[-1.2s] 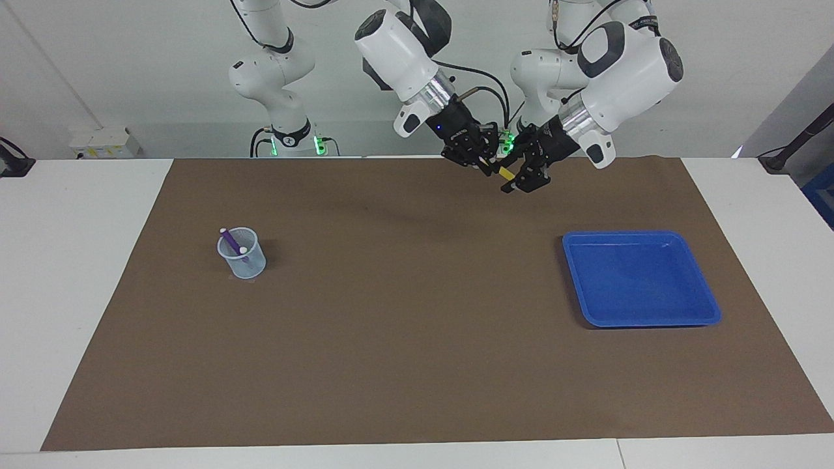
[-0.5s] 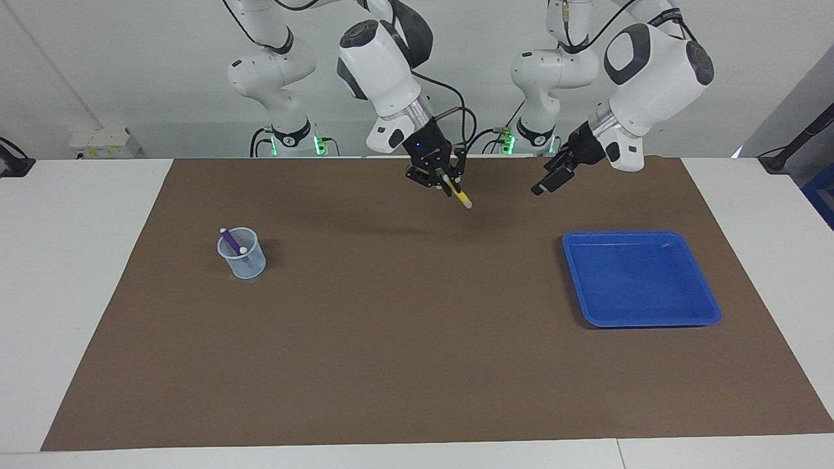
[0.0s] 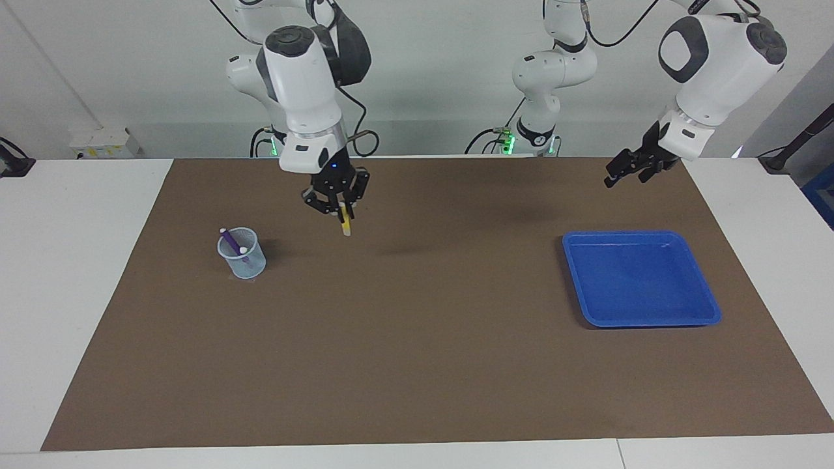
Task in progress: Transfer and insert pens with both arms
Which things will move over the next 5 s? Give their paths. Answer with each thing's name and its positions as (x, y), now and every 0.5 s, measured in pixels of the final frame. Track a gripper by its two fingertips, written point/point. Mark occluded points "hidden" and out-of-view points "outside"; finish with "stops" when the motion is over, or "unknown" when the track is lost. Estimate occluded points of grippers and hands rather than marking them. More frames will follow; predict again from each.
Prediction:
yellow pen: (344, 216) (268, 220) (251, 240) (247, 253) stops
robot's left gripper: (608, 183)/(639, 178) (647, 187)/(685, 181) (645, 185)/(687, 180) (640, 173)/(683, 170) stops
robot's right gripper: (344, 221)/(351, 218) (263, 225)/(270, 221) (252, 233)/(259, 229) (245, 241)/(252, 237) (245, 245)/(260, 237) (242, 234)/(268, 219) (237, 209)/(278, 190) (229, 187)/(274, 169) (209, 196)/(257, 181) (203, 204)/(252, 191) (198, 200)/(248, 191)

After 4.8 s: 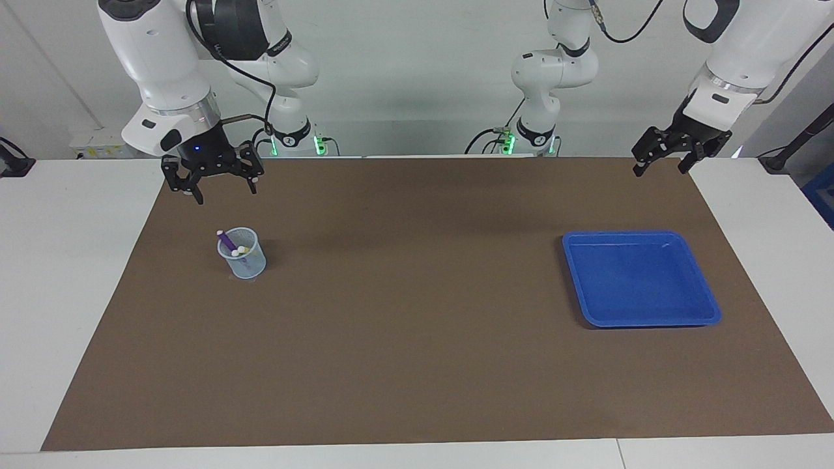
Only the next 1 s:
robot's right gripper: (203, 201)/(252, 191) (184, 196)/(233, 190) (180, 195)/(230, 190)

